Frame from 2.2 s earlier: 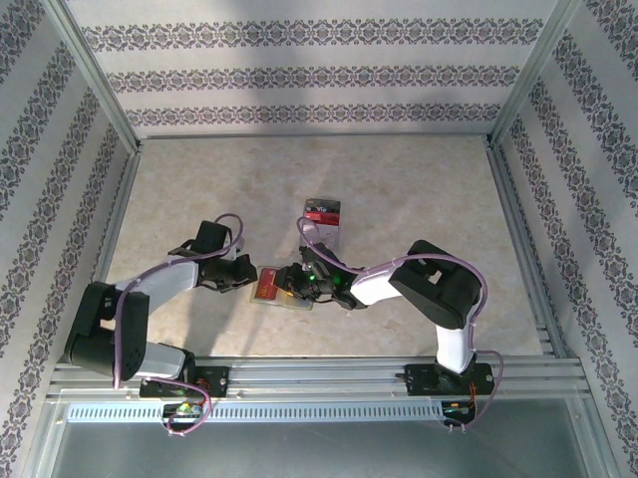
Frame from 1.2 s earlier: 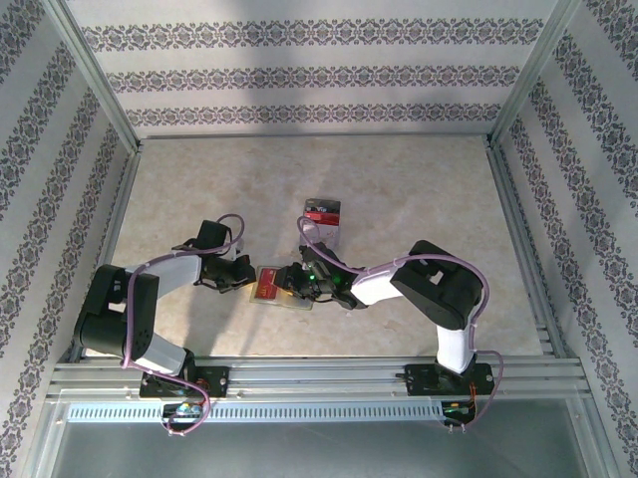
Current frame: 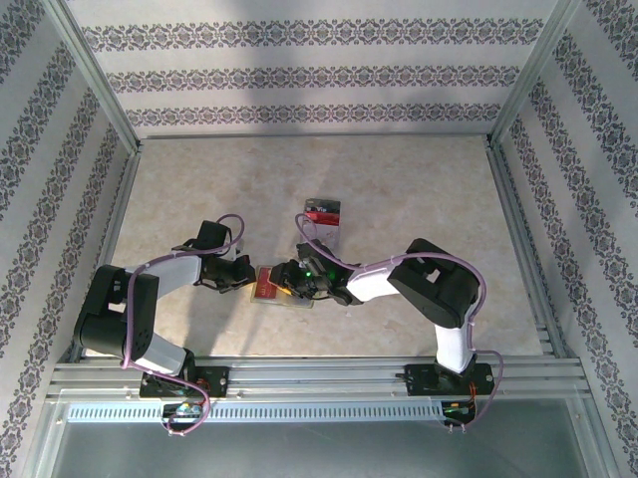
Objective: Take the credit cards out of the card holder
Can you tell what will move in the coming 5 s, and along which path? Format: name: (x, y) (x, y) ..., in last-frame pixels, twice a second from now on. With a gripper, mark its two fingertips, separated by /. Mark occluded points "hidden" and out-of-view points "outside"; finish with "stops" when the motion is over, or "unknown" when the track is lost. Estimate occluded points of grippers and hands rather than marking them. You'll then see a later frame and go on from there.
robot's left gripper: (255, 281)/(256, 281) (255, 281)/(256, 281) (255, 281)/(256, 281) (255, 281)/(256, 281) (250, 272)/(251, 272) (258, 280)/(259, 280) (258, 287)/(258, 286) (258, 286)/(258, 286) (253, 277)/(259, 275) (212, 256)/(234, 250) (192, 268)/(218, 256)
robot's right gripper: (270, 279)/(277, 285) (268, 278)/(274, 283) (269, 279)/(274, 282) (271, 275)/(276, 278) (272, 280)/(276, 283) (272, 280)/(276, 283) (272, 281)/(276, 283) (274, 282)/(277, 284) (280, 272)/(288, 276) (352, 238)/(373, 247) (403, 254)/(423, 271)

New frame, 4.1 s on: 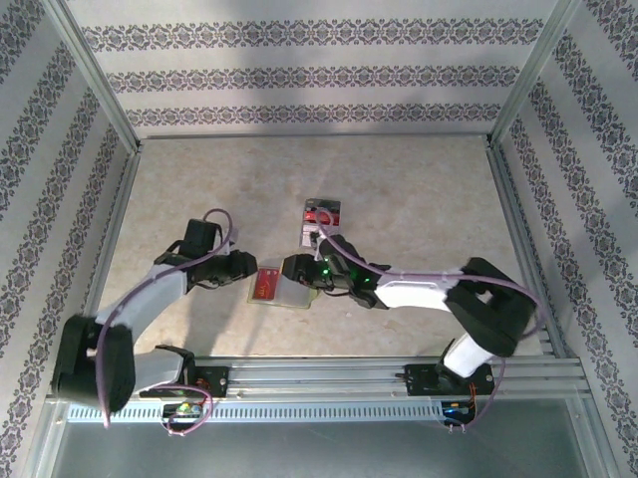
olive card holder with clear sleeves: (281, 287) (281, 287) (281, 287) (281, 287) (288, 288) (300, 289) (316, 289) stops
red credit card: (265, 284) (265, 284) (265, 284) (265, 284) (272, 285) (284, 286) (299, 288) stops
robot's left gripper: (250, 271)/(258, 269) (207, 259)/(231, 252) (192, 268)/(218, 256) (226, 280)/(245, 270) (249, 283)/(258, 277) (276, 289)/(283, 286) (283, 283)/(290, 280) (287, 285)/(288, 285) stops
robot's right gripper: (282, 267)/(291, 271) (362, 238)/(385, 248) (402, 255)/(422, 272) (393, 263)/(414, 281) (394, 263)/(415, 281) (388, 260)/(406, 275) (333, 263)/(347, 268) (299, 280)/(307, 283) (300, 283)/(309, 286) stops

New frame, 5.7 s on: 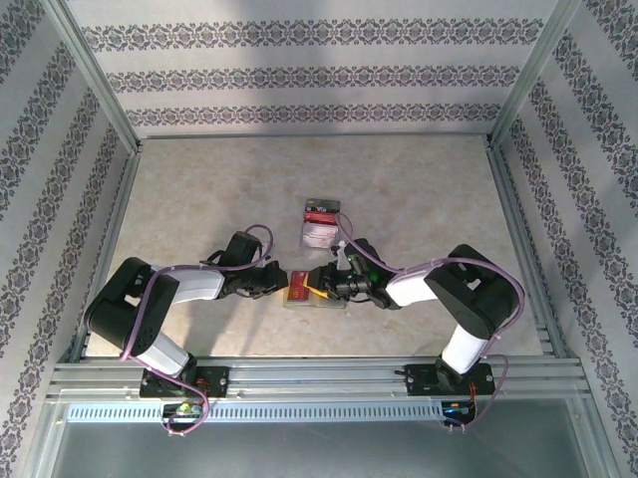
red credit card: (299, 286) (300, 285) (301, 284) (301, 283) (302, 283) (325, 275) (340, 238) (331, 222) (322, 217) stops
robot's left gripper: (289, 285)/(289, 284) (289, 284)/(290, 284) (289, 283)/(289, 283) (289, 283)/(289, 283) (289, 283)/(289, 283) (288, 283)/(291, 282) (263, 251)/(278, 248) (218, 250)/(246, 250) (207, 256)/(238, 256) stops
robot's right gripper: (304, 283)/(310, 287) (305, 282)/(310, 286) (302, 282)/(307, 286) (304, 278)/(308, 281) (309, 283)/(309, 283) (333, 278)/(333, 278) (350, 239)/(350, 239) (341, 216)/(341, 216) (330, 216)/(330, 216) (325, 211)/(325, 211) (324, 212)/(324, 211)

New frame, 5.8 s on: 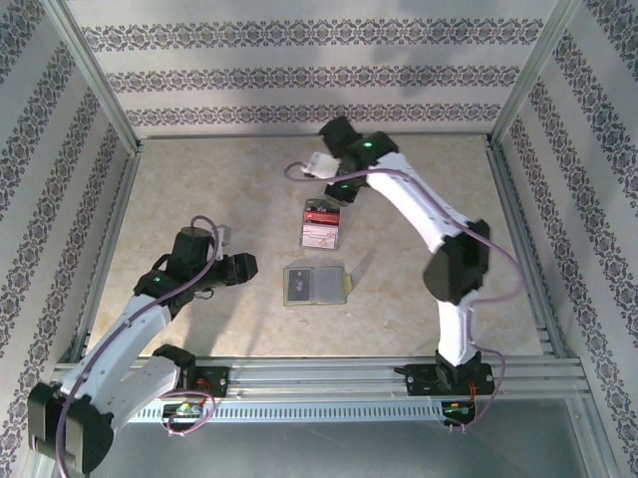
black credit card: (298, 285) (298, 285) (299, 285) (304, 284) (309, 284) stops
robot's left gripper: (238, 267)/(255, 264) (277, 288)/(289, 284) (287, 287)/(295, 285) (295, 285)/(300, 283) (305, 283)/(310, 282) (334, 284)/(339, 284) (353, 289)/(364, 290) (315, 253)/(320, 252) (297, 277)/(297, 277) (302, 278)/(302, 277) (301, 281)/(301, 280)
robot's right gripper: (337, 197)/(342, 188) (376, 242)/(396, 239) (382, 253)/(402, 252) (374, 261)/(391, 262) (356, 270)/(371, 273) (366, 265)/(380, 270) (376, 262)/(391, 270) (346, 266)/(357, 273) (314, 282)/(325, 287) stops

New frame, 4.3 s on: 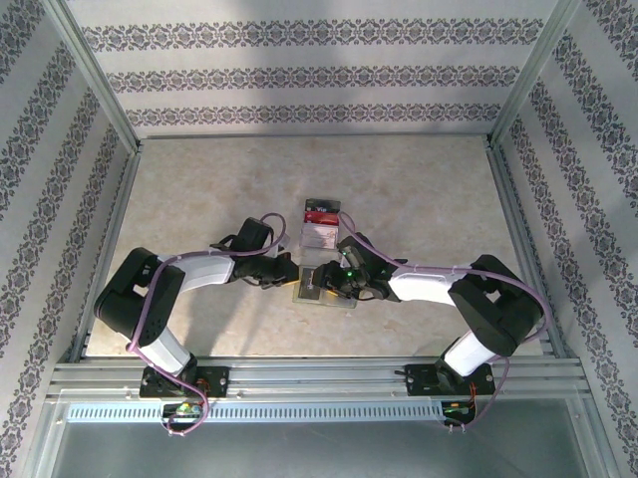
black credit card: (310, 284) (310, 284) (310, 284) (312, 282) (315, 281) (328, 279) (343, 248) (344, 216) (331, 203) (323, 202) (322, 204)
robot's left gripper: (300, 279)/(301, 279) (301, 280)/(301, 280) (303, 281)/(303, 281) (303, 281)/(303, 281) (303, 281)/(303, 281) (303, 281)/(303, 280) (295, 263)/(305, 261) (239, 235)/(265, 233) (205, 242)/(241, 243) (202, 246)/(239, 248) (203, 247)/(240, 249)
robot's right gripper: (313, 282)/(324, 287) (313, 283)/(323, 288) (309, 282)/(318, 287) (313, 278)/(318, 282) (316, 278)/(319, 280) (332, 280)/(332, 280) (350, 250)/(350, 250) (352, 217)/(352, 217) (339, 198)/(339, 198) (326, 201)/(326, 201) (324, 201)/(324, 201)

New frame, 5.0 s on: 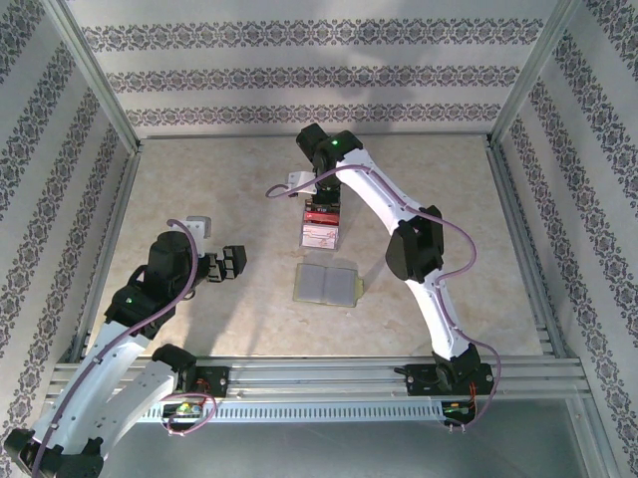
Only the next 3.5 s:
robot's left gripper: (203, 247)/(240, 249) (204, 248)/(240, 250) (213, 255)/(248, 255) (255, 278)/(277, 271) (262, 268)/(284, 259) (209, 244)/(243, 239) (179, 241)/(216, 238) (194, 230)/(229, 233)
robot's right gripper: (324, 201)/(324, 201) (328, 201)/(328, 199) (327, 198)/(329, 191) (358, 208)/(373, 198) (383, 262)/(406, 266) (417, 238)/(450, 244) (425, 223)/(458, 228) (409, 223)/(441, 222)

